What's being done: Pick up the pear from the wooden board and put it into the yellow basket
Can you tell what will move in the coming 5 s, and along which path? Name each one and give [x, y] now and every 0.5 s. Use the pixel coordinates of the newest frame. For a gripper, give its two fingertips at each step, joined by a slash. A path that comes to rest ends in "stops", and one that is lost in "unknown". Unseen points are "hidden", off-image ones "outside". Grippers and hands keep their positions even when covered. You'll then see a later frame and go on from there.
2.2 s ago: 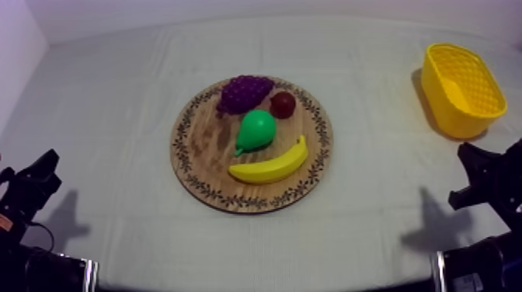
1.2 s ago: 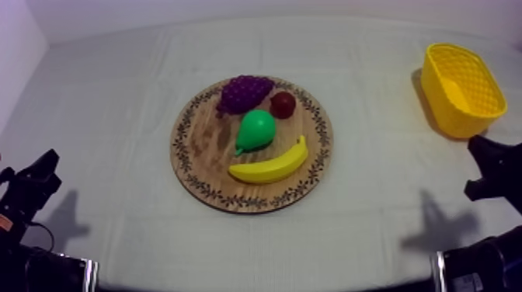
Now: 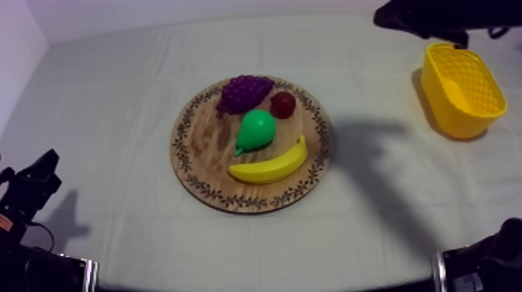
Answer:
green toy pear: [256, 130] [256, 130] [256, 130] [256, 130] [256, 130] [264, 117] [282, 84] [301, 51] [359, 53] [426, 64] [479, 74]
right gripper: [378, 14]/[375, 22] [288, 29]/[308, 75] [251, 77]/[274, 108] [247, 93]/[272, 121] [242, 109]/[269, 133] [248, 107]/[274, 126] [267, 76]/[292, 92] [286, 45]/[309, 57] [345, 47]/[364, 58] [413, 57]/[429, 68] [467, 67]/[480, 78]

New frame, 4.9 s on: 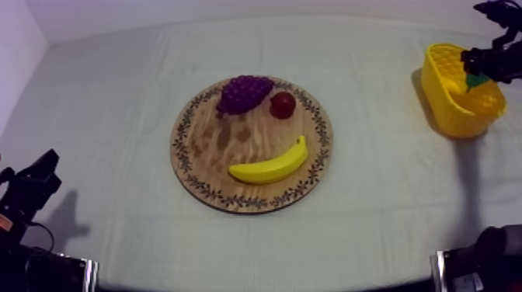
green toy pear: [480, 73] [476, 80] [473, 87] [463, 87] [453, 86] stops
right gripper: [467, 65]/[481, 77] [464, 73]/[478, 84] [460, 80]/[474, 91] [454, 74]/[459, 87] [447, 68]/[444, 82] [449, 91]/[444, 102] [458, 126]/[453, 134] [464, 142]/[457, 150] stops

